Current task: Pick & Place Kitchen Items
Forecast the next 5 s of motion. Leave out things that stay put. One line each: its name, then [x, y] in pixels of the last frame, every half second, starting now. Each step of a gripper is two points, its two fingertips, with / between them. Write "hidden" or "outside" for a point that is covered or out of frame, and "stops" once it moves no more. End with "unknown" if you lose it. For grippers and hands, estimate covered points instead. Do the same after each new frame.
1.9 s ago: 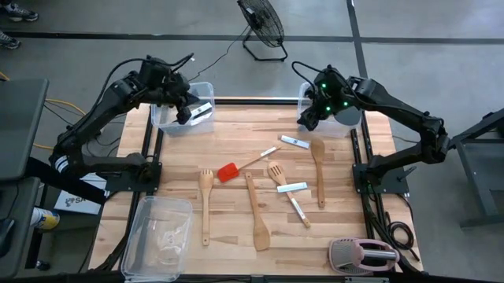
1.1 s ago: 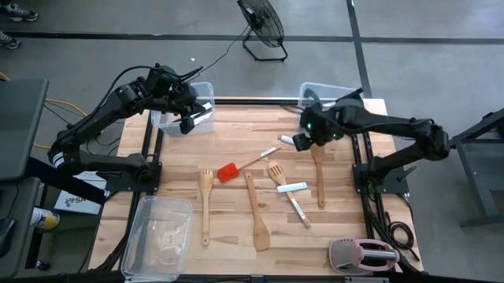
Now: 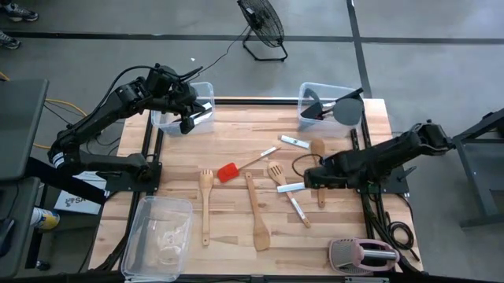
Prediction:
wooden spoon: [319, 170] [319, 170] [319, 170] [319, 170] [320, 170] [320, 171] [316, 171] [306, 166] [295, 152] [287, 121] [277, 92]
robot's left gripper: [205, 109]/[205, 109] [205, 108]/[205, 108] [205, 108]/[205, 108] [206, 107]/[206, 107] [206, 107]/[206, 107] [206, 107]/[206, 107] [205, 108]/[205, 108] [204, 109]/[204, 109] [205, 108]/[205, 108] [210, 100]/[210, 100] [222, 102]/[222, 102]
robot's right gripper: [317, 185]/[330, 184] [317, 195]/[330, 195] [317, 198]/[329, 198] [318, 201]/[330, 200] [323, 200]/[329, 200] [325, 202]/[329, 201] [323, 204]/[327, 204] [319, 201]/[322, 199] [314, 186]/[318, 184] [307, 155]/[310, 153] [289, 131]/[291, 128]

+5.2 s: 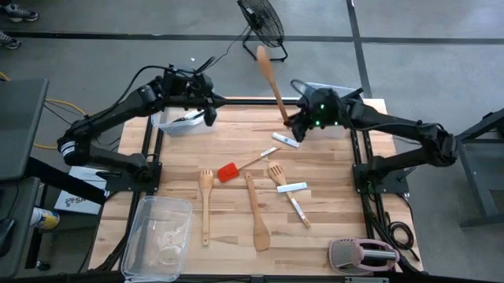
wooden spoon: [273, 83] [284, 66] [284, 58] [280, 60] [276, 60] [268, 67] [260, 75] [260, 75] [259, 77] [253, 78] [229, 94]
robot's left gripper: [228, 101]/[228, 101] [243, 99]/[243, 99] [253, 86]/[255, 90] [256, 75]/[258, 83] [265, 73]/[269, 85] [265, 74]/[270, 85] [269, 84]/[272, 96] [270, 92]/[271, 95] [270, 93]/[271, 96] [262, 89]/[264, 92] [232, 110]/[234, 113]
robot's right gripper: [285, 123]/[287, 120] [284, 105]/[284, 102] [284, 103]/[283, 100] [279, 103]/[278, 100] [274, 101]/[274, 98] [268, 108]/[268, 105] [263, 115]/[263, 112] [263, 115]/[263, 112] [264, 117]/[263, 113] [269, 118]/[267, 109] [271, 118]/[271, 110]

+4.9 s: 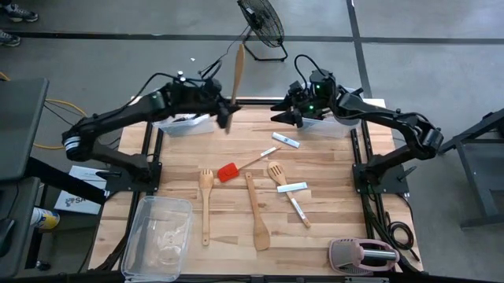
wooden spoon: [235, 86] [204, 129] [174, 172] [139, 208] [137, 222] [136, 231] [134, 234] [133, 236] [142, 244] [153, 245] [156, 249]
robot's left gripper: [239, 104]/[241, 107] [205, 143]/[207, 145] [176, 188]/[177, 191] [128, 219]/[131, 222] [117, 234]/[121, 237] [134, 242]/[138, 245] [132, 241]/[136, 244] [118, 246]/[122, 249] [132, 251]/[137, 255] [140, 247]/[147, 252] [140, 247]/[146, 253]
robot's right gripper: [271, 118]/[270, 110] [271, 119]/[271, 110] [271, 119]/[271, 111] [272, 122]/[272, 113] [272, 122]/[272, 113] [273, 124]/[273, 116] [274, 127]/[274, 118] stops

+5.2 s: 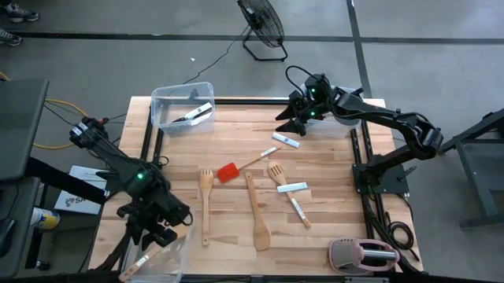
robot's left gripper: [136, 246]/[143, 251] [159, 223]/[166, 226] [197, 183]/[202, 187] [227, 153]/[231, 158] [235, 160]/[240, 168] [236, 157]/[241, 166] [238, 159]/[243, 167] [232, 164]/[237, 172] [233, 168]/[235, 171] [236, 170]/[238, 172] [241, 159]/[242, 162]
robot's right gripper: [276, 129]/[275, 119] [276, 129]/[275, 119] [275, 127]/[276, 118] [275, 127]/[277, 120] [286, 120]/[290, 110] [290, 117]/[294, 108] [291, 120]/[296, 111] stops

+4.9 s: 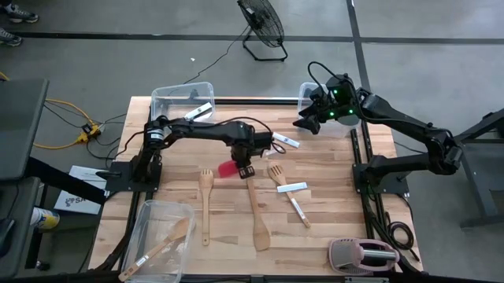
red spatula with wooden handle: [248, 160] [250, 141] [263, 117] [286, 99] [295, 93] [303, 103] [306, 106] [305, 106] [309, 101] [321, 91] [326, 91]
robot's left gripper: [240, 162]/[241, 164] [243, 142]/[244, 145] [255, 117]/[256, 121] [274, 105]/[276, 109] [285, 101]/[286, 104] [290, 113]/[290, 116] [291, 113]/[291, 117] [291, 115]/[291, 118] [291, 110]/[291, 120] [284, 105]/[286, 118] [276, 101]/[279, 115]
robot's right gripper: [293, 123]/[298, 115] [300, 115]/[306, 105] [312, 107]/[320, 96] [308, 99]/[315, 90] [297, 96]/[302, 85] [300, 104]/[301, 91] [307, 103]/[306, 92] [307, 97]/[307, 95] [307, 92]/[307, 90] [319, 79]/[321, 78] [339, 79]/[341, 79]

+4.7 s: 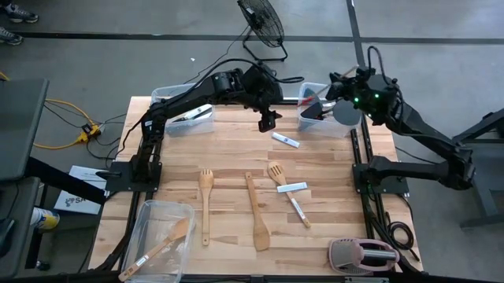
red spatula with wooden handle: [326, 87] [326, 93] [327, 99] [327, 101] [326, 101] [324, 100] stops
robot's left gripper: [279, 103]/[281, 116] [276, 101]/[279, 114] [275, 102]/[277, 115] [272, 104]/[275, 117] [272, 104]/[275, 117] [272, 104]/[275, 117] [265, 104]/[268, 117] [255, 121]/[256, 133] [253, 151]/[250, 162] [255, 182]/[246, 191] [263, 199]/[251, 206]
robot's right gripper: [329, 75]/[332, 75] [341, 79]/[343, 79] [336, 83]/[338, 85] [338, 89]/[340, 91] [339, 90]/[341, 92] [338, 87]/[343, 93] [334, 84]/[343, 89] [329, 90]/[338, 89] [323, 112]/[328, 107] [327, 123]/[331, 116] [329, 129]/[332, 123]

